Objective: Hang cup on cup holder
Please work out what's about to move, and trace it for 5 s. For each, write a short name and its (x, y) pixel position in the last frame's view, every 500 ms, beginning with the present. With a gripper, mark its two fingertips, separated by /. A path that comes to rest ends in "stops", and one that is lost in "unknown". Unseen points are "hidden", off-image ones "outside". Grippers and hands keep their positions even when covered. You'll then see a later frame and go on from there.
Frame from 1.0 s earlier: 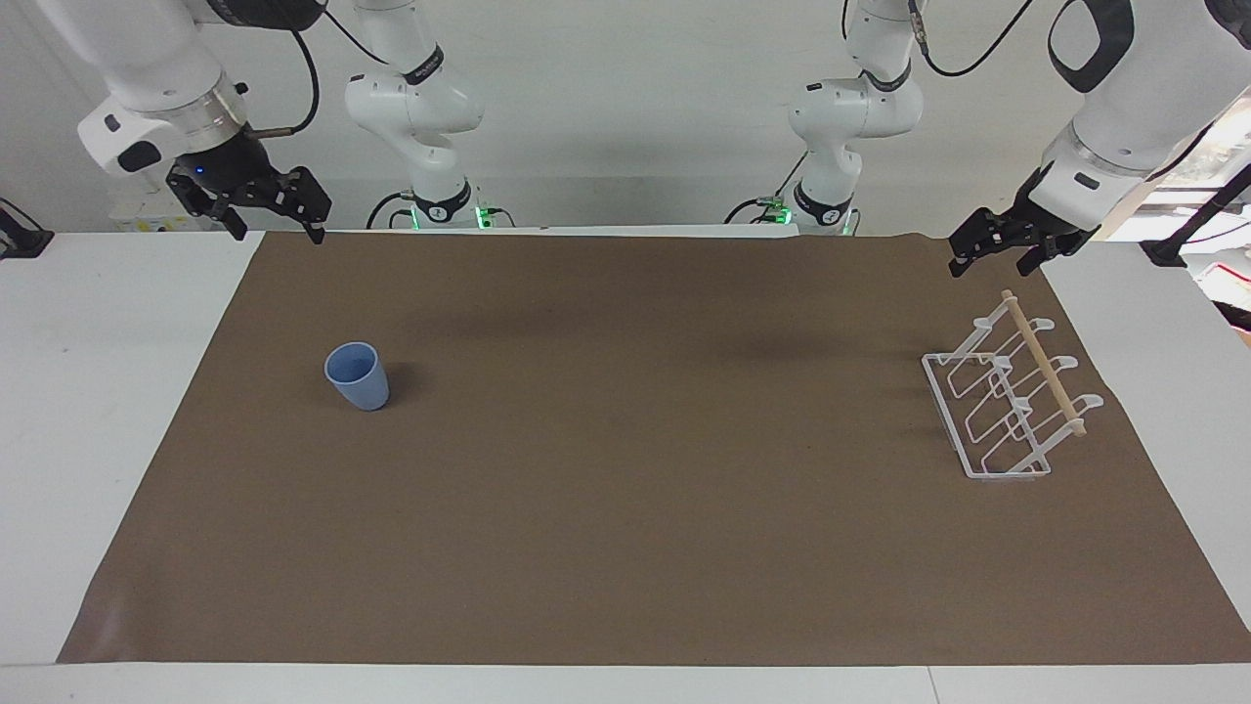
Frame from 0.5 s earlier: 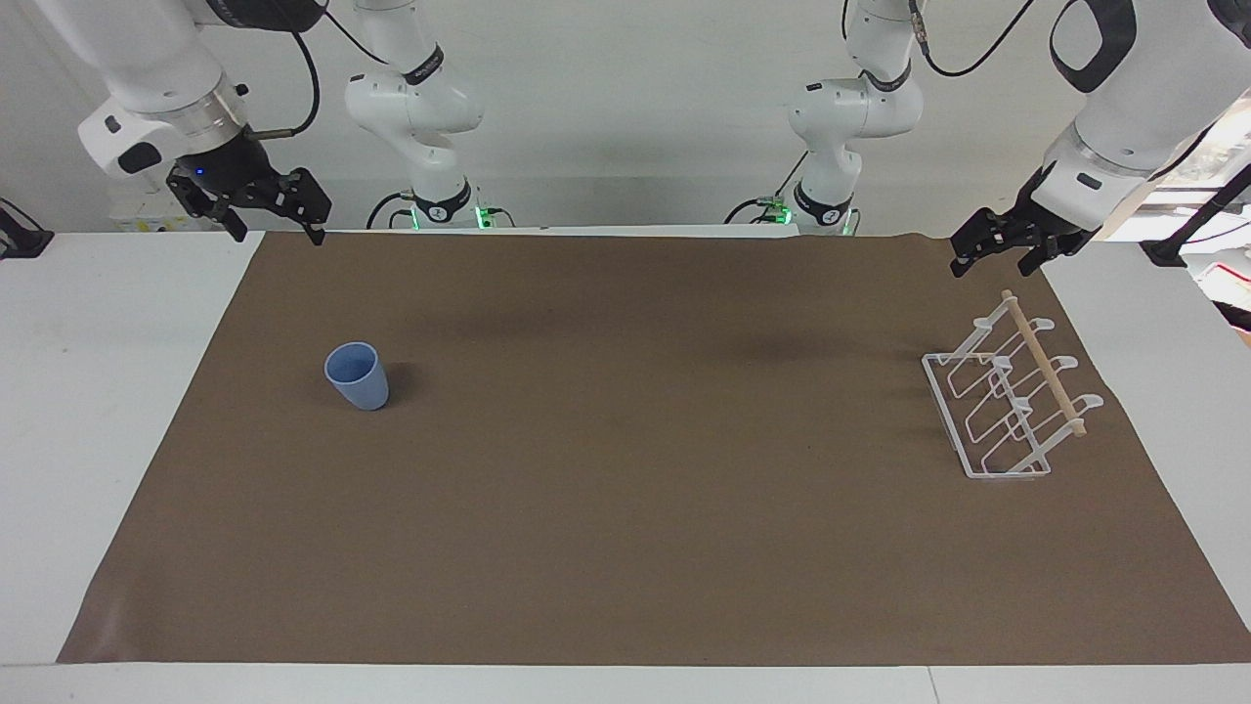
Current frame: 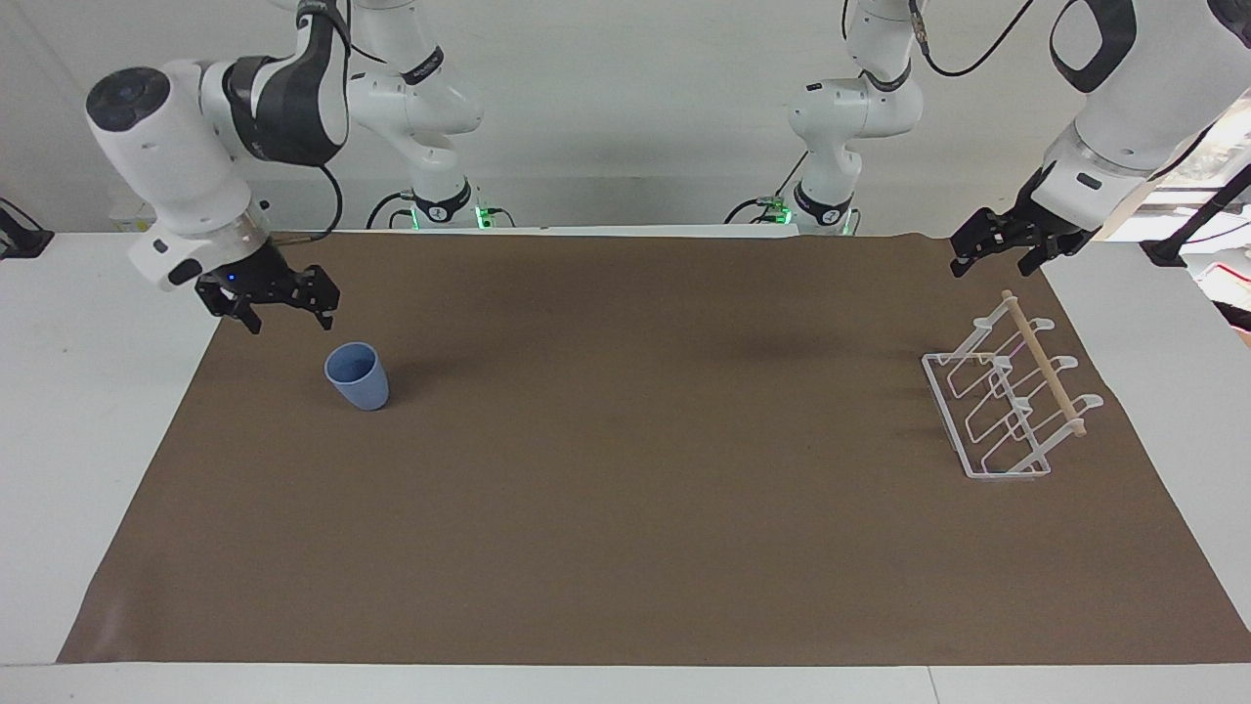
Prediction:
blue cup: (358, 375) (358, 375) (358, 375) (358, 375) (368, 367) (523, 326) (648, 293) (706, 270) (724, 262) (745, 270) (832, 306)
robot's left gripper: (959, 270)/(1021, 268) (959, 270)/(1021, 268) (959, 270)/(1021, 268) (959, 270)/(1021, 268) (959, 269)/(1021, 267) (926, 280)/(968, 257) (856, 279)/(864, 234) (763, 294)/(762, 245) (722, 295)/(722, 254) (724, 298)/(723, 256) (832, 339)/(829, 299)
robot's right gripper: (261, 326)/(327, 323) (283, 374)/(340, 365) (305, 383)/(353, 370) (328, 382)/(337, 379) (342, 374)/(345, 372) (502, 340)/(504, 338) (632, 303)/(634, 301) (681, 281)/(683, 279) (701, 274)/(703, 273) (695, 281)/(705, 275) (521, 323)/(567, 301)

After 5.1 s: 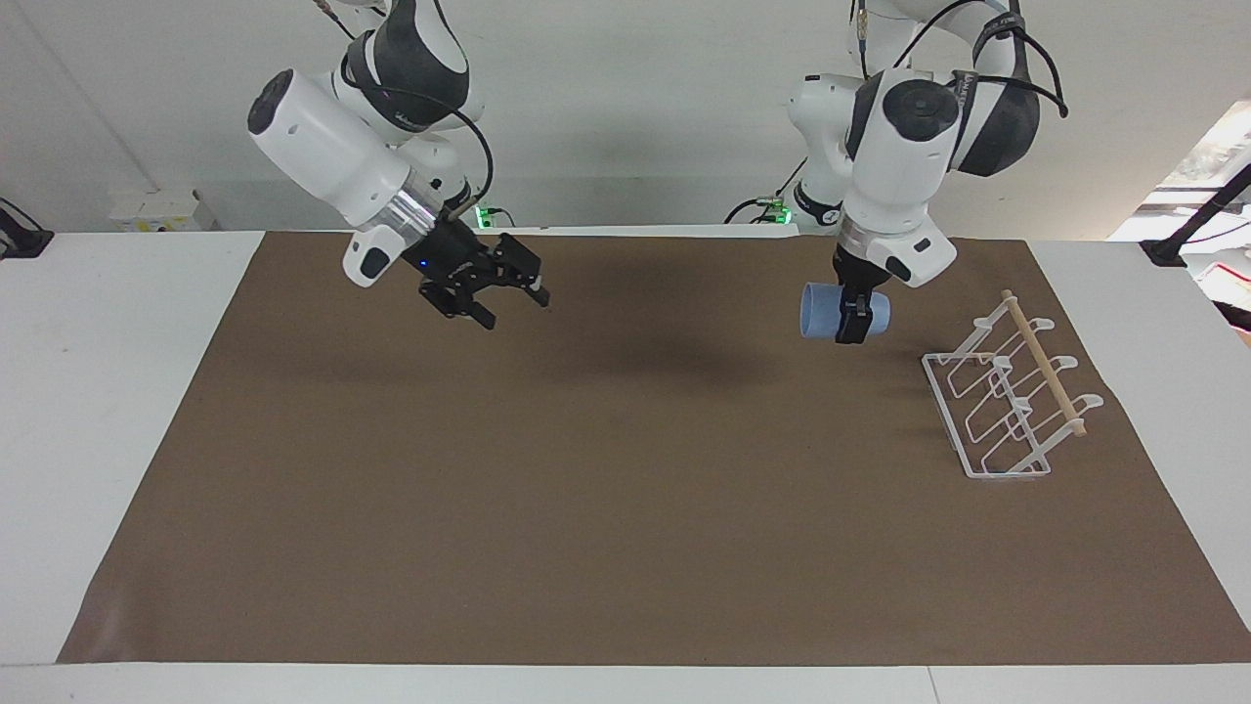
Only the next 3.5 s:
blue cup: (844, 311) (942, 334) (981, 353) (1015, 377) (1005, 409) (1008, 422) stops
robot's left gripper: (845, 340)/(843, 300) (958, 366)/(949, 322) (1007, 380)/(990, 335) (1054, 397)/(1034, 351) (1023, 440)/(1013, 393) (1052, 437)/(1033, 381) (1099, 377)/(1077, 314) (1062, 364)/(1081, 305)
robot's right gripper: (495, 324)/(545, 303) (313, 280)/(381, 277) (258, 226)/(334, 231) (234, 233)/(309, 238) stops

